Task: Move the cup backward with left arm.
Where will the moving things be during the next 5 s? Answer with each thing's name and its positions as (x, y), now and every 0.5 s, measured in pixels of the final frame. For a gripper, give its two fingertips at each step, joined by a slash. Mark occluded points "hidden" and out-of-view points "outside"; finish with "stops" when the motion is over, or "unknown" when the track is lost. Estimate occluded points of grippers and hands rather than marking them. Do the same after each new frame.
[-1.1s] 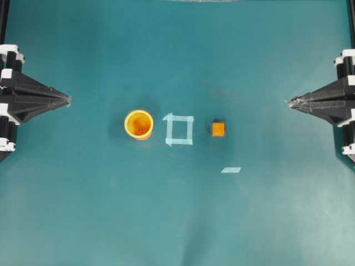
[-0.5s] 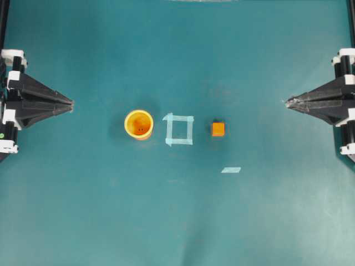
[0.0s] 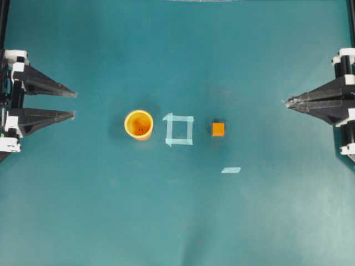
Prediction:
orange cup: (139, 125) (139, 125) (139, 125) (139, 125) (139, 125) (139, 125) (142, 125) (146, 126) (148, 128) (148, 111) (149, 81)
robot's left gripper: (81, 84)/(80, 114) (92, 88)/(92, 123) (108, 100)/(109, 135) (122, 105)/(123, 138) (136, 106)/(137, 139) (148, 109)/(149, 141) (159, 109)/(160, 141) (160, 111)/(161, 139) (163, 115)/(163, 143) (163, 100)/(164, 128) (163, 67)/(168, 94)

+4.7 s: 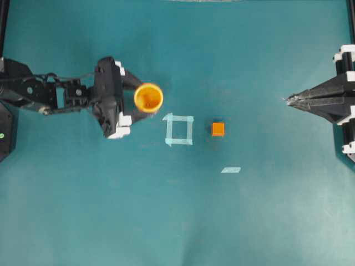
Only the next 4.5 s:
orange cup: (148, 99) (150, 68) (148, 39) (145, 22) (139, 6) (139, 7) stops
robot's left gripper: (162, 83)/(165, 111) (163, 53)/(170, 79) (156, 20)/(167, 44) (152, 3)/(165, 26) outside/(160, 10) outside/(162, 9) outside/(159, 12) stops

